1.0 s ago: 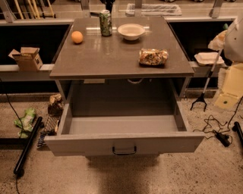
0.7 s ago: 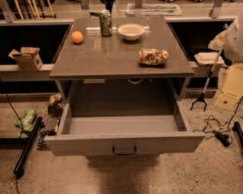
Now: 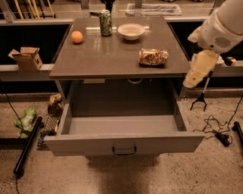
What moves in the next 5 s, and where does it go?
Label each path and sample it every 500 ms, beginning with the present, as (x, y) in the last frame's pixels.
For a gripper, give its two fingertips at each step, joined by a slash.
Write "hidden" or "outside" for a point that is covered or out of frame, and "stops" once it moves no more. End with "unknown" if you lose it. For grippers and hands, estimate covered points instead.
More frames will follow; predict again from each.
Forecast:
orange patterned can: (153, 57) (153, 57) (153, 57) (153, 57) (153, 57) (153, 57) (153, 57) (151, 57) (148, 53) (147, 55) (151, 61)
robot gripper: (188, 86)/(189, 39) (170, 75)/(175, 36) (163, 71)/(169, 35) (161, 68)/(168, 35) (158, 66)/(167, 34) (157, 69)/(164, 43) (155, 72)/(162, 51) (154, 68)/(158, 51) (152, 62)/(155, 47) (152, 64)/(155, 48) (158, 70)/(161, 53)

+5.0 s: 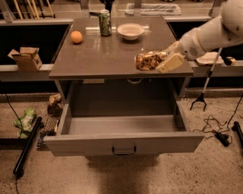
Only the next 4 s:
orange patterned can: (151, 61) (153, 70) (155, 82) (158, 96) (156, 103) (153, 107) (147, 110) (143, 109) (143, 107)
robot gripper: (158, 70)/(161, 53) (159, 80)/(162, 63) (161, 92)/(164, 76) (163, 106)/(166, 90) (160, 113)/(164, 99) (156, 116)/(160, 103) (150, 119)/(154, 106) (147, 117)/(151, 105) (145, 114)/(151, 101)

